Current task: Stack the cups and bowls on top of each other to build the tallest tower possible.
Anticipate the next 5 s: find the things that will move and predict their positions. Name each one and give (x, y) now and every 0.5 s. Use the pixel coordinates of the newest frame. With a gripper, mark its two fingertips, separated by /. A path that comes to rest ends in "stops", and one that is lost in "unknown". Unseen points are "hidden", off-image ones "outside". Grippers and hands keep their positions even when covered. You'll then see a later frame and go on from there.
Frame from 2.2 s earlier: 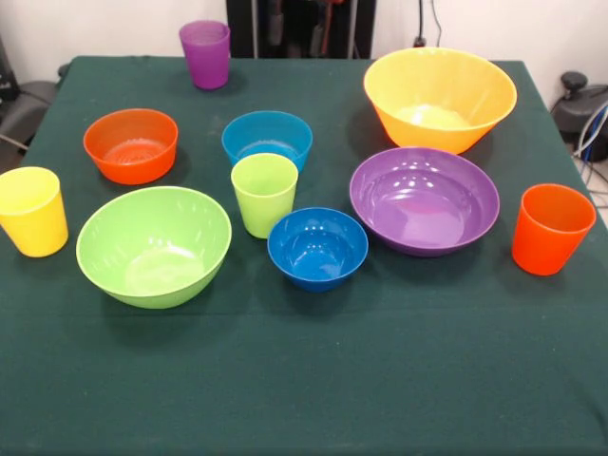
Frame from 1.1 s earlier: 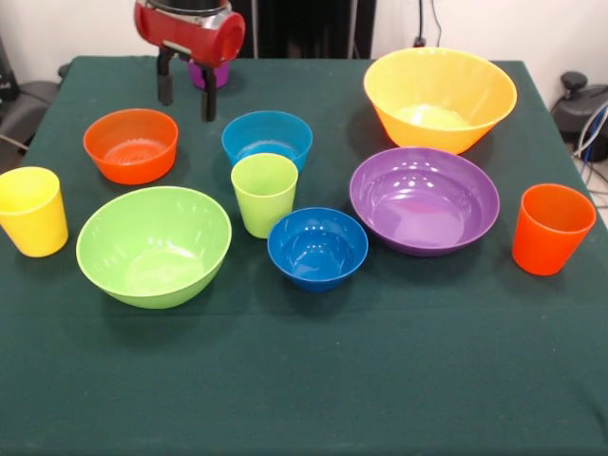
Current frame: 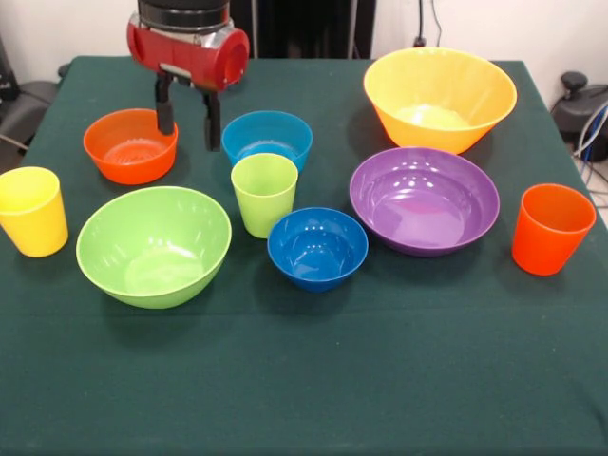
gripper: (207, 148)/(174, 136) (199, 198)/(164, 185) (217, 225)/(182, 212) (256, 244)/(218, 231) (254, 271)/(219, 258) (240, 272)/(207, 258) (220, 267)/(189, 252) (210, 273)/(180, 258) (207, 276)/(177, 260) (205, 274)/(176, 259) (216, 272)/(188, 257)

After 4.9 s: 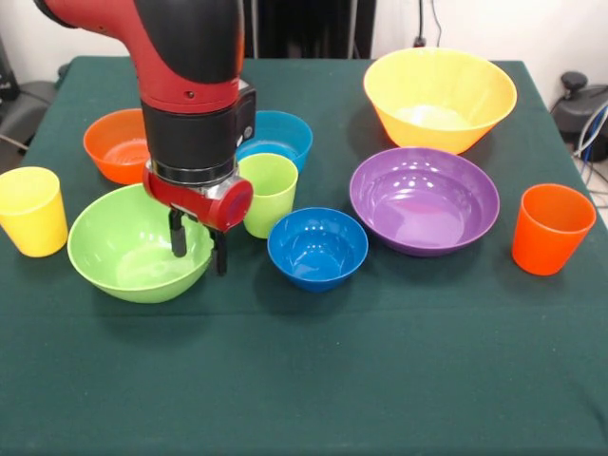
large green bowl: (144, 242) (144, 242) (144, 244) (144, 245) (146, 247) (149, 252) (149, 254) (150, 254) (156, 256) (167, 255) (178, 244)
gripper: (213, 273)/(184, 258) (230, 269)/(201, 255) (212, 263)/(208, 261) (211, 263)/(208, 261) (210, 259)/(208, 258) (211, 257)/(211, 257) (208, 263)/(208, 263) (210, 264)/(210, 264) (229, 271)/(203, 260) (250, 278)/(221, 265) (257, 280)/(228, 267)

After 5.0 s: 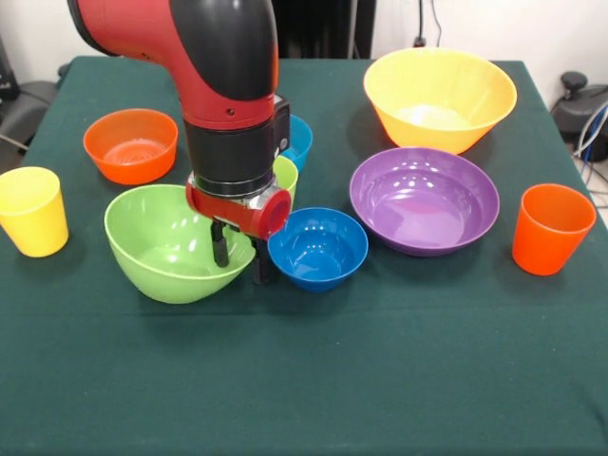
large green bowl: (178, 244) (176, 248) (171, 254) (167, 256) (167, 256) (167, 256) (167, 255) (165, 253) (160, 252) (159, 250) (152, 234)
gripper: (257, 280)/(228, 267) (257, 279)/(228, 267) (257, 278)/(228, 265) (266, 267)/(235, 255) (265, 266)/(234, 253) (267, 267)/(236, 255) (267, 267)/(236, 255) (243, 262)/(240, 261) (236, 262)/(234, 261) (228, 251)/(228, 251) (212, 225)/(212, 225)

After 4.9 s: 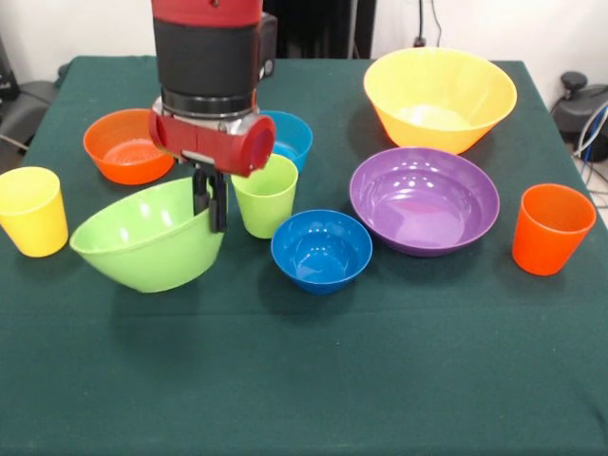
large green bowl: (152, 236) (157, 222) (204, 192) (295, 178) (384, 165) (457, 129) (502, 99) (547, 77) (560, 43) (553, 32) (544, 48)
gripper: (212, 228)/(212, 228) (217, 206)/(217, 206) (265, 157)/(265, 157) (342, 135)/(342, 135) (422, 116)/(422, 116) (485, 81)/(485, 81) (527, 41)/(527, 41) (562, 24)/(562, 24) outside outside outside

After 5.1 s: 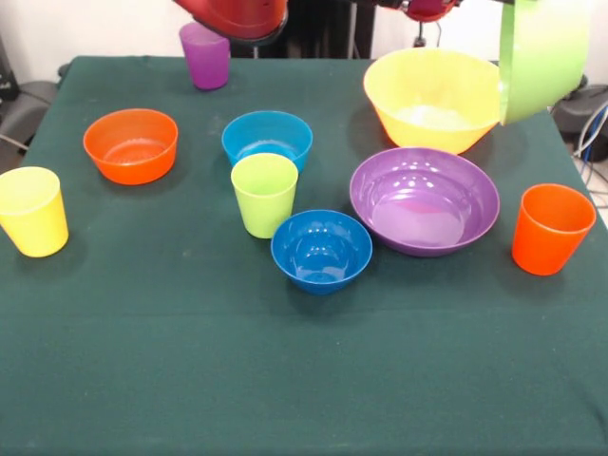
large green bowl: (541, 53) (529, 76) (510, 90) (486, 80) (442, 59) (427, 43) (454, 31) (455, 37) (438, 62) (427, 107) (430, 138)
gripper: outside (520, 17)/(520, 17) (495, 33)/(495, 33) (469, 24)/(469, 24) (414, 7)/(414, 7) outside outside outside (415, 12)/(415, 12) (405, 83)/(405, 83) (415, 112)/(415, 112)

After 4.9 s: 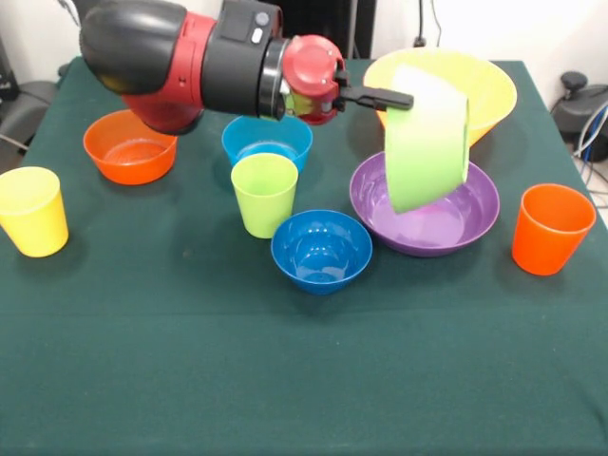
large green bowl: (426, 139) (442, 137) (448, 114) (441, 120) (437, 121) (437, 121) (445, 120) (448, 117) (445, 119) (433, 130) (439, 131)
orange bowl: (131, 146) (131, 146) (134, 134) (138, 136) (123, 145) (89, 160) stops
light blue bowl: (267, 147) (267, 147) (270, 142) (282, 139) (319, 136) (324, 150) stops
gripper: (409, 106)/(409, 106) (424, 107)/(424, 107) (424, 90)/(424, 90) (415, 98)/(415, 98) (408, 95)/(408, 95) (409, 95)/(409, 95) (415, 92)/(415, 92) (417, 88)/(417, 88) (414, 85)/(414, 85) (414, 78)/(419, 91) (416, 78)/(421, 91)

